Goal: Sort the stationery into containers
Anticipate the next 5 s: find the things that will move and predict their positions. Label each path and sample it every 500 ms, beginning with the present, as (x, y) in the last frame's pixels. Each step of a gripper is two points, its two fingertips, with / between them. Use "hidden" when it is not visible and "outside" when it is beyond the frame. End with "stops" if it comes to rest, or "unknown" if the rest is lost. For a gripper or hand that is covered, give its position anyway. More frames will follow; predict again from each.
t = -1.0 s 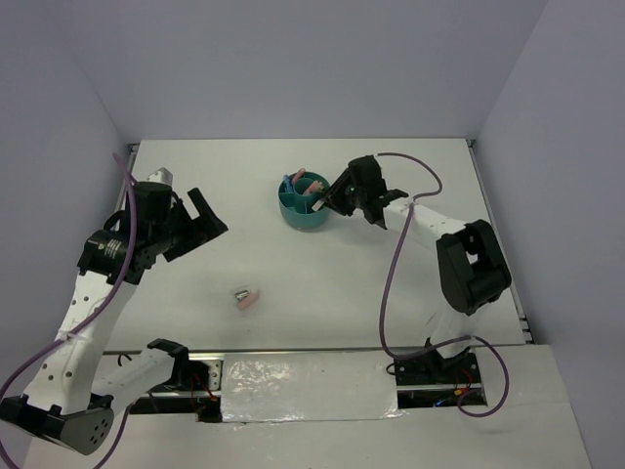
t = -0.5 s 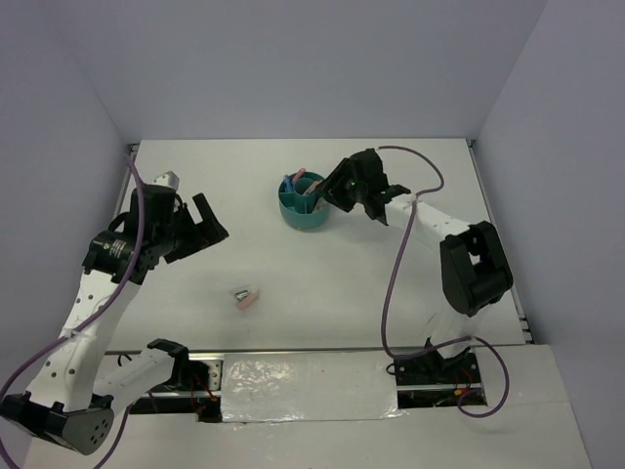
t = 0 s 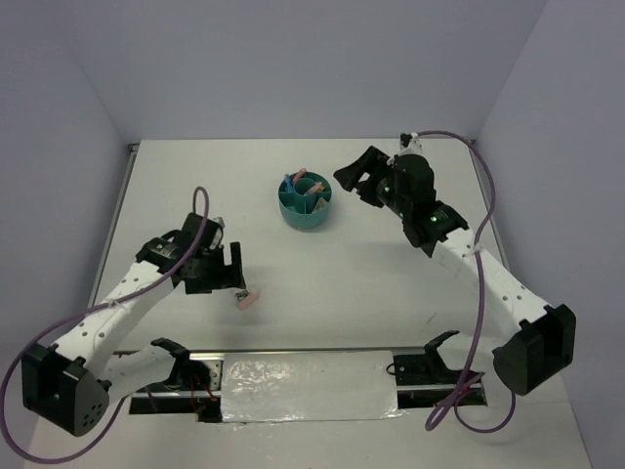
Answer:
pink mini stapler: (246, 297) (246, 297) (246, 297) (247, 299) (283, 275) (306, 260) (308, 263) (305, 267) (303, 268) hidden (296, 242)
robot's left gripper: (212, 290)/(244, 285) (225, 281)/(256, 290) (233, 285)/(260, 298) (242, 296)/(255, 301) (275, 275)/(288, 281) (305, 250)/(315, 261) (308, 255)/(316, 268) (306, 258)/(313, 271) (302, 259)/(310, 273) (294, 255)/(306, 272) (275, 240)/(301, 262)
robot's right gripper: (336, 173)/(356, 184) (341, 205)/(363, 206) (346, 218)/(369, 216) (351, 223)/(376, 217) (341, 220)/(365, 220) (324, 230)/(342, 236) (300, 241)/(319, 242) (298, 254)/(309, 253) (293, 259)/(310, 256) (290, 259)/(300, 257) (288, 234)/(296, 232)

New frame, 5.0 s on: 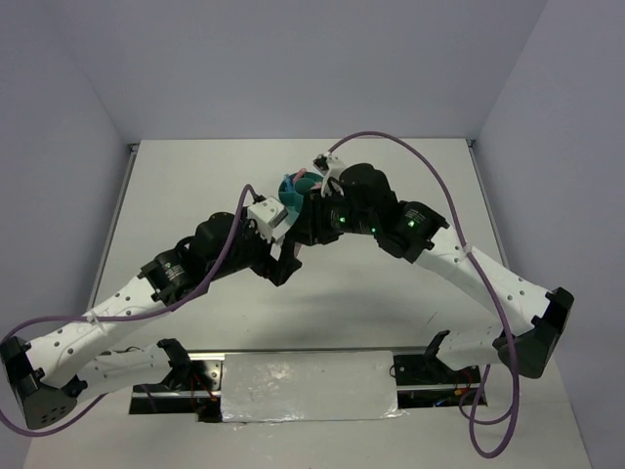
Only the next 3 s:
pink mini stapler: (296, 244) (292, 209) hidden hidden hidden (291, 204) (291, 204)
robot's left gripper: (275, 240)/(301, 262) (214, 233)/(251, 241) (207, 249)/(244, 257) (217, 249)/(253, 260) (220, 239)/(255, 251) (193, 212)/(231, 213) (149, 197)/(187, 185)
robot's right gripper: (288, 234)/(296, 231) (286, 202)/(294, 195) (288, 201)/(293, 192) (285, 196)/(290, 188) (285, 200)/(292, 190) (283, 185)/(304, 165) (468, 155)/(516, 160)

